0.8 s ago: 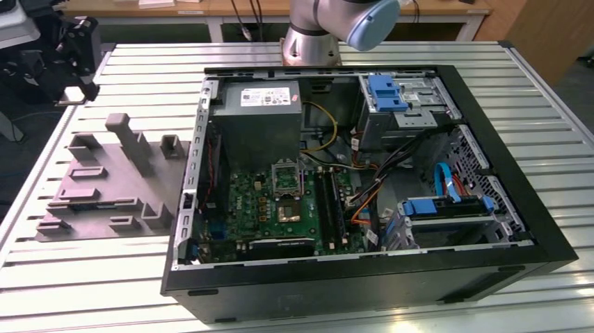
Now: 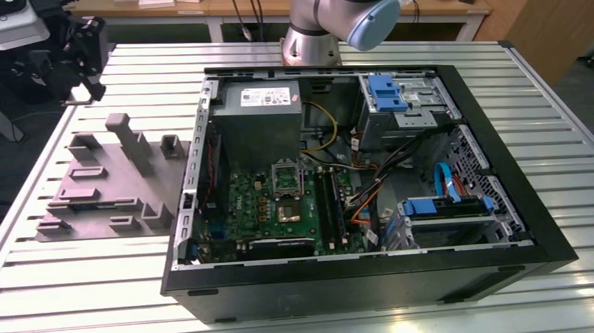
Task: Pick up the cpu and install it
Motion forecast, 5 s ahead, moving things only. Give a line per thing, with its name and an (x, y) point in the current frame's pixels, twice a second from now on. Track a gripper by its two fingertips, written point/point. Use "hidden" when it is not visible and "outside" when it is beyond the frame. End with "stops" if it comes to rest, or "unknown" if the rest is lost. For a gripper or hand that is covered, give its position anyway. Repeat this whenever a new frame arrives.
square CPU chip: (76, 103) (81, 103) (84, 103) (85, 103) (86, 103) (88, 103) (91, 103) (93, 104) (95, 104) stops
gripper: (98, 103)/(68, 104) (101, 103)/(71, 104) (103, 103)/(74, 104) (105, 103)/(76, 104) (106, 103)/(77, 104) (109, 104)/(79, 105) (111, 104)/(81, 105) (113, 104)/(83, 105) (114, 104)/(85, 105) stops

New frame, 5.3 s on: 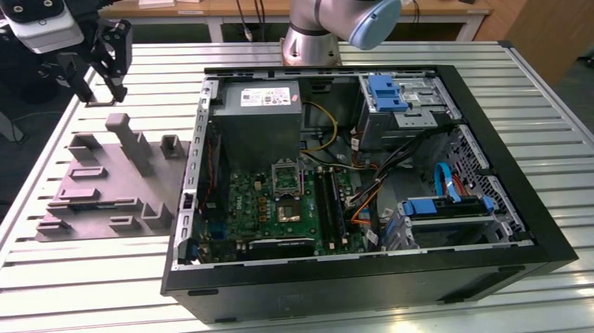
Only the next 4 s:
square CPU chip: (99, 105) (103, 104) (107, 104) (111, 104) (115, 104) (119, 104) (122, 104) (125, 104) (129, 104)
gripper: (119, 104)/(90, 105) (122, 104)/(92, 105) (127, 104)/(98, 105) (132, 104)/(103, 105) (136, 104)/(107, 105) (138, 103)/(109, 105) (141, 103)/(112, 105) (144, 103)/(115, 105) (147, 103)/(118, 105)

